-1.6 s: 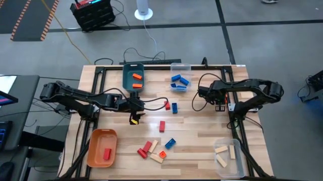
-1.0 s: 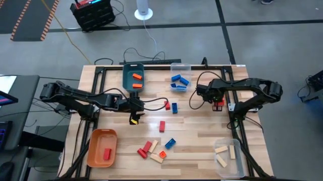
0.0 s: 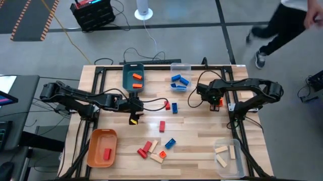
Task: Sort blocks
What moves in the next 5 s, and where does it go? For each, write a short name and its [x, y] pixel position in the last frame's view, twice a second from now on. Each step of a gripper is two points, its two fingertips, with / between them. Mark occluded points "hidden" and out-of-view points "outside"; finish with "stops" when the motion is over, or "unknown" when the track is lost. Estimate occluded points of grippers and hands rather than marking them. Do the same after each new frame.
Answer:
orange toy brick: [220, 102] [213, 103] [207, 104] [199, 104] [184, 105] [171, 106] [162, 109] [152, 111] [140, 116] [126, 122] [121, 125]
orange toy brick: [216, 103] [210, 103] [204, 104] [197, 105] [184, 105] [173, 106] [164, 108] [154, 110] [152, 110] stops
robot's left gripper: [144, 105]/[144, 114] [144, 105]/[144, 114] [144, 105]/[144, 114] [143, 105]/[143, 114] [144, 107]/[144, 116] [150, 110]/[151, 119] [149, 107]/[150, 116] [147, 105]/[149, 113] stops
robot's right gripper: [215, 102]/[216, 97] [214, 100]/[214, 100] [206, 99]/[206, 98] [195, 103]/[195, 103] [182, 105]/[182, 105] [165, 107]/[165, 107] [153, 111]/[153, 110] [151, 110]/[151, 110] [150, 110]/[150, 110] [150, 109]/[150, 109] [150, 107]/[150, 107]

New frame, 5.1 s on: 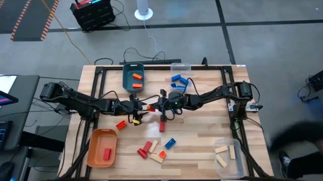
orange toy brick: [151, 108] [150, 108] [149, 111] [148, 111] [144, 105] [134, 85] [137, 80] stops
robot's left gripper: [147, 105]/[149, 112] [150, 103]/[151, 113] [152, 106]/[152, 116] [152, 106]/[152, 115] [149, 107]/[149, 112] [136, 83]/[138, 87] [135, 78]/[138, 82] [135, 82]/[137, 86] [135, 79]/[138, 85] [129, 103]/[130, 110] [124, 115]/[125, 122]
robot's right gripper: [150, 107]/[150, 107] [149, 106]/[149, 106] [148, 110]/[148, 109] [147, 111]/[147, 109] [155, 109]/[155, 105] [165, 117]/[165, 113] [164, 122]/[164, 118] [165, 122]/[165, 118] [166, 120]/[166, 116] [167, 121]/[167, 117] [164, 123]/[165, 119]

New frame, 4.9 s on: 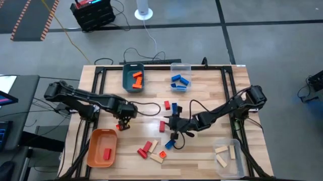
orange toy brick: [121, 125] [121, 125] [121, 125] [121, 125] [121, 125] hidden hidden hidden [131, 106] [134, 94] [135, 85]
robot's left gripper: [124, 114]/[126, 121] [123, 116]/[125, 123] [122, 118]/[124, 125] [120, 119]/[123, 126] [121, 122]/[123, 128] [122, 123]/[123, 127] [123, 123]/[125, 127] [128, 118]/[129, 122] [129, 106]/[130, 110] [133, 89]/[135, 93] [132, 81]/[134, 85]

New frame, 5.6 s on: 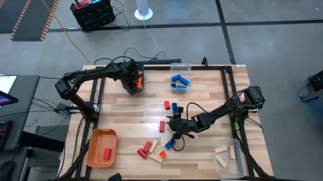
red cylinder block: [142, 153] [142, 153] [142, 153] [142, 153] [142, 153] [142, 153] hidden hidden hidden [137, 150] [119, 142]
robot's left gripper: [133, 84]/[135, 88] [133, 84]/[135, 88] [140, 81]/[141, 86] [151, 102]/[150, 107] [142, 133]/[139, 139] [140, 142]/[137, 149] [143, 150]/[140, 156] [144, 153]/[140, 159] [142, 150]/[139, 155] [139, 148]/[137, 152] [117, 140]/[117, 145]
robot's right gripper: [167, 122]/[167, 118] [167, 122]/[167, 118] [167, 122]/[167, 118] [175, 119]/[176, 115] [176, 118]/[177, 114] [180, 118]/[181, 114] [180, 118]/[181, 114] [180, 118]/[181, 114] [179, 118]/[180, 114] [177, 121]/[178, 117] [175, 122]/[176, 118]

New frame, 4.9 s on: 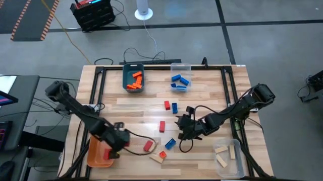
red cylinder block: [125, 143] [105, 140] [103, 138] hidden [102, 137] [102, 137] [102, 137] [102, 137] [102, 137] hidden hidden
robot's left gripper: [125, 143]/[124, 147] [104, 140]/[105, 144] [102, 137]/[104, 145] [127, 139]/[127, 146] [149, 139]/[150, 147] [148, 137]/[150, 146] [138, 131]/[140, 141] [135, 133]/[138, 142] [136, 133]/[138, 141] [135, 136]/[136, 140] [112, 141]/[113, 146]

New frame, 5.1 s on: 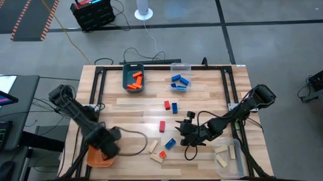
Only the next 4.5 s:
robot's left gripper: [106, 140]/[107, 145] [101, 140]/[102, 145] [102, 141]/[103, 145] [102, 139]/[104, 145] [112, 140]/[114, 147] [150, 131]/[152, 138] [158, 119]/[161, 126] [162, 121]/[165, 128] [163, 119]/[165, 127] [160, 121]/[164, 128]

